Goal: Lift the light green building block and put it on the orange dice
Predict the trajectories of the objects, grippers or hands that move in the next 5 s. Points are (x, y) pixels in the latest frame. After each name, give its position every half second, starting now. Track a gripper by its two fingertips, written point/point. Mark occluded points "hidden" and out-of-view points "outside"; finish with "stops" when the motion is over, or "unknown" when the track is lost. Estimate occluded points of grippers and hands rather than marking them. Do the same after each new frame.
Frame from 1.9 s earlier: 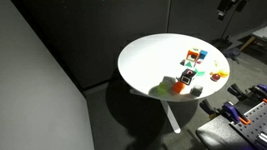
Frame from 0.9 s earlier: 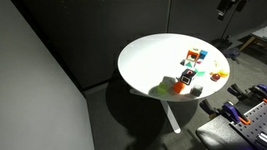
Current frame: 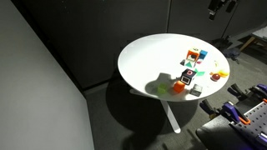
gripper: (229, 12)/(213, 20) (214, 17)/(201, 22) (203, 26)/(192, 31) (200, 35)/(189, 40) (198, 39)/(188, 43) (198, 40)/(188, 44) (199, 42)/(188, 47) (197, 50)/(187, 54) (190, 58)/(181, 63) (184, 64)/(177, 70) (177, 69)/(171, 76)

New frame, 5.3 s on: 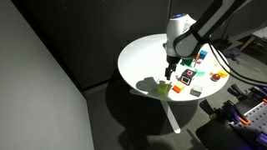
light green block: (162, 88) (162, 88) (162, 88) (162, 88) (162, 88) (162, 88) (163, 89) (163, 88) (164, 83) (166, 78) (167, 73)
gripper: (174, 71)/(169, 79) (171, 75)/(167, 84) (170, 78)/(166, 87) (170, 78)/(166, 87) (170, 79)/(166, 87) (166, 79)/(162, 88) (163, 83)/(160, 92) (163, 83)/(160, 90) (164, 82)/(161, 87) (166, 75)/(164, 80) (168, 69)/(165, 73)

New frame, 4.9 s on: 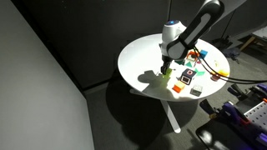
light green block: (167, 74) (170, 66) (176, 59) (181, 55) (184, 51) (185, 50) (185, 50) (185, 48) (190, 45) (194, 42) (196, 42)
gripper: (167, 70)/(164, 74) (171, 64)/(167, 68) (178, 57)/(174, 60) (184, 51)/(178, 54) (188, 48)/(182, 51) (187, 49)/(181, 51) (187, 48)/(181, 50) (187, 47)/(182, 49) (192, 43)/(186, 45) (198, 40)/(191, 42) (198, 41)/(192, 42)

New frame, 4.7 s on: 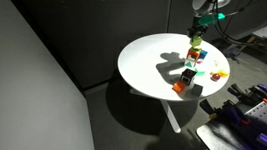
light green block: (196, 41) (196, 43) (196, 44) (196, 45) (196, 46) stops
gripper: (198, 40)/(192, 42) (198, 41)/(192, 43) (200, 42)/(193, 44) (199, 44)/(193, 46) (199, 44)/(192, 45) (199, 44)/(192, 45) (202, 42)/(190, 45) (200, 41)/(189, 43) (200, 37)/(189, 39) (197, 35)/(186, 38) (199, 34)/(189, 37)

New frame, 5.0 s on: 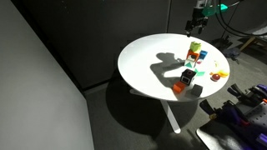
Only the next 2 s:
gripper: (199, 34)/(189, 37) (204, 32)/(193, 36) (209, 29)/(198, 33) (214, 24)/(202, 27) (218, 20)/(207, 23)

